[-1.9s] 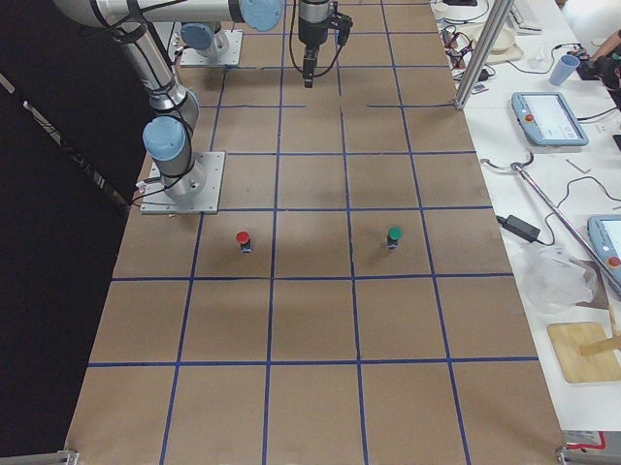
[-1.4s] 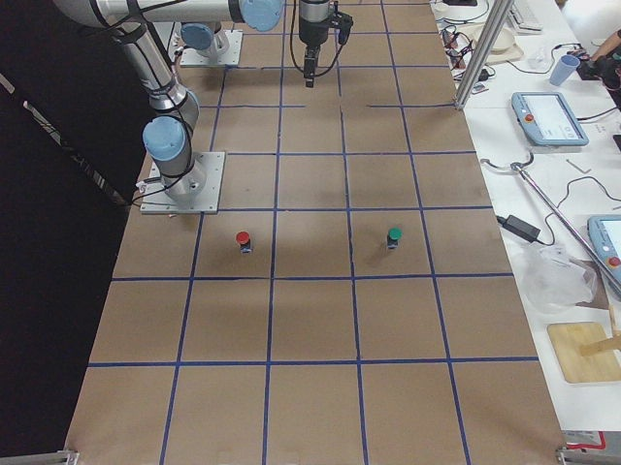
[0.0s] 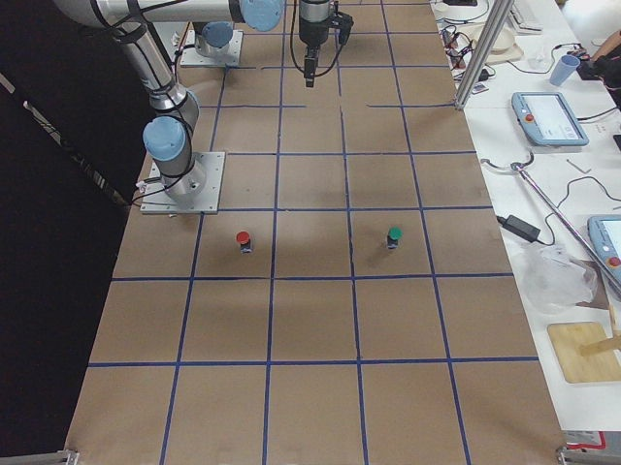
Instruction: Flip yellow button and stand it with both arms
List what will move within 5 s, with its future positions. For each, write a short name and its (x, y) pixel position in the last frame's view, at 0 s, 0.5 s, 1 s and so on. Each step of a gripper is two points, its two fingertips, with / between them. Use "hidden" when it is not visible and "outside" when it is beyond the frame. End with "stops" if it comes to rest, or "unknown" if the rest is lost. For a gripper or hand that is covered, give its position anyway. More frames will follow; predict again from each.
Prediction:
robot's left gripper: outside outside outside outside/(309, 5) (314, 4)/(307, 12) (312, 7)/(306, 14) (311, 10)/(307, 13) (314, 1)/(311, 5) outside outside outside
robot's right gripper: (314, 68)/(310, 87) (314, 68)/(309, 87) (314, 68)/(309, 87) (313, 67)/(309, 86) (313, 67)/(309, 86) (313, 67)/(309, 86) (313, 67)/(309, 86) (314, 67)/(309, 86) (316, 65)/(308, 85) (323, 51)/(300, 69) (338, 30)/(308, 39)

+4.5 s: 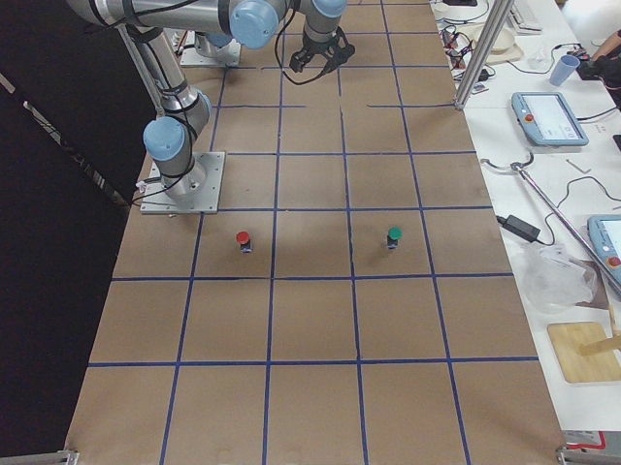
robot's right gripper: (323, 51)/(300, 69) (338, 30)/(308, 39) (341, 9)/(310, 12) outside outside outside outside outside stops

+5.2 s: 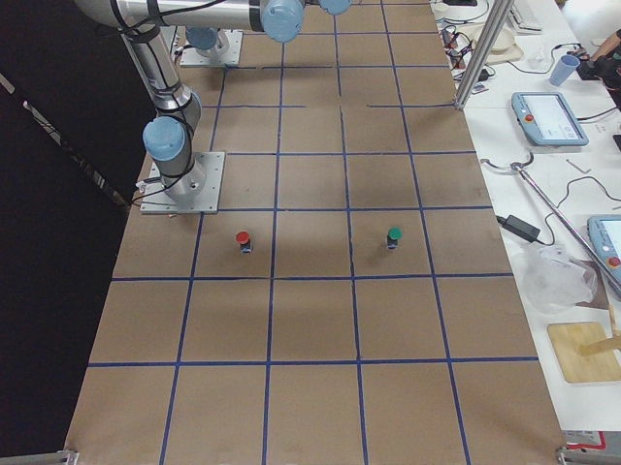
yellow push button: hidden hidden hidden hidden hidden (324, 81) (323, 111) (322, 165) (321, 196) (321, 212) (320, 228)
robot's right gripper: outside outside outside outside outside/(354, 2) (339, 53)/(330, 61) (319, 112)/(317, 123) (318, 163)/(324, 173) (314, 195)/(324, 201) (315, 223)/(326, 227) (315, 229)/(326, 232)

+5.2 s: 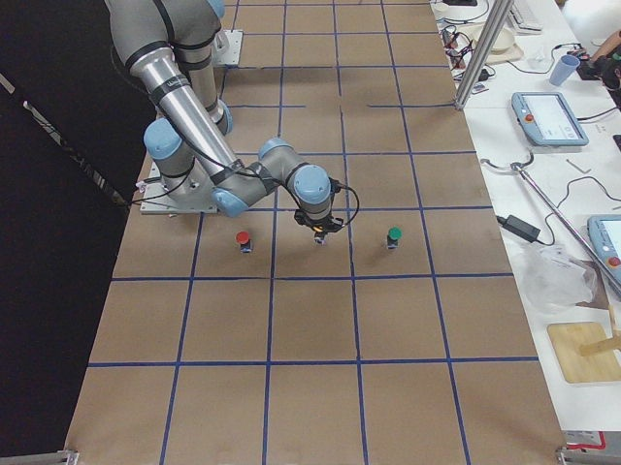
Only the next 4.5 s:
robot's right gripper: (314, 229)/(325, 232) (312, 231)/(324, 234) (309, 230)/(327, 235) (307, 218)/(332, 229) (310, 168)/(326, 191) (318, 119)/(318, 143) (314, 77)/(308, 98) (304, 69)/(298, 87) (302, 59)/(295, 79) (301, 61)/(294, 80)

